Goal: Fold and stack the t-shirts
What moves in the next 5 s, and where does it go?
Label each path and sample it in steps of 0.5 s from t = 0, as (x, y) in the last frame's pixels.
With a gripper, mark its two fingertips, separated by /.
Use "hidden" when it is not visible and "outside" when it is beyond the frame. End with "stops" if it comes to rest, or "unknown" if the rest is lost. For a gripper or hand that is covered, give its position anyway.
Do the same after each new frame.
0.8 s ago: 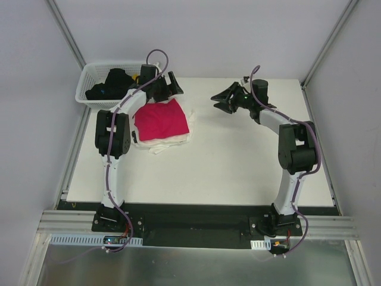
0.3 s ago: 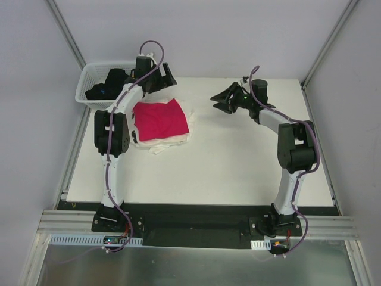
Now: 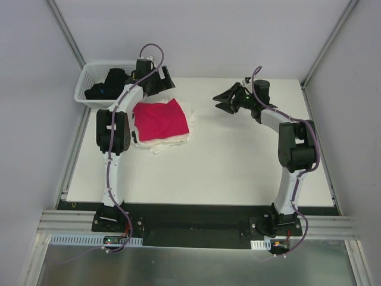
folded red t-shirt: (161, 120) (161, 120) (160, 128) (160, 144) (160, 151) (160, 151) (156, 152) (144, 153) (133, 155) (109, 155) (96, 153)
folded white t-shirts: (163, 126) (163, 126) (163, 133) (162, 149) (162, 156) (162, 156) (158, 156) (148, 157) (137, 158) (114, 159) (102, 158)
robot's left gripper: (159, 91)/(174, 86) (159, 100)/(175, 95) (160, 111)/(176, 108) (159, 130)/(177, 127) (162, 100)/(181, 98) (195, 117)/(212, 116) (201, 150)/(219, 146) (192, 168)/(210, 163) (172, 161)/(188, 152) (148, 157)/(164, 145) (134, 158)/(150, 146)
robot's right gripper: (214, 99)/(216, 105) (216, 96)/(218, 103) (229, 87)/(229, 94) (235, 89)/(234, 96) (235, 88)/(235, 96) (234, 91)/(234, 99) (235, 93)/(235, 101) (235, 93)/(235, 101) (239, 91)/(239, 99) stops

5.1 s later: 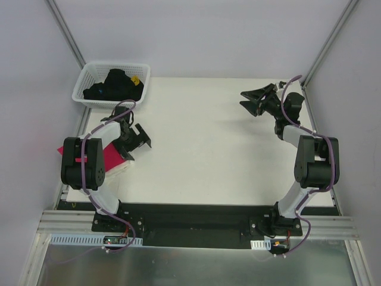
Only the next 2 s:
robot's left gripper: (133, 158)/(149, 147) (133, 151)/(151, 142) (161, 89)/(181, 88) (170, 74)/(190, 77) (175, 70)/(198, 80)
robot's right gripper: (242, 93)/(241, 101) (241, 94)/(240, 102) (239, 83)/(244, 91) (264, 82)/(282, 86) (264, 90)/(283, 93)

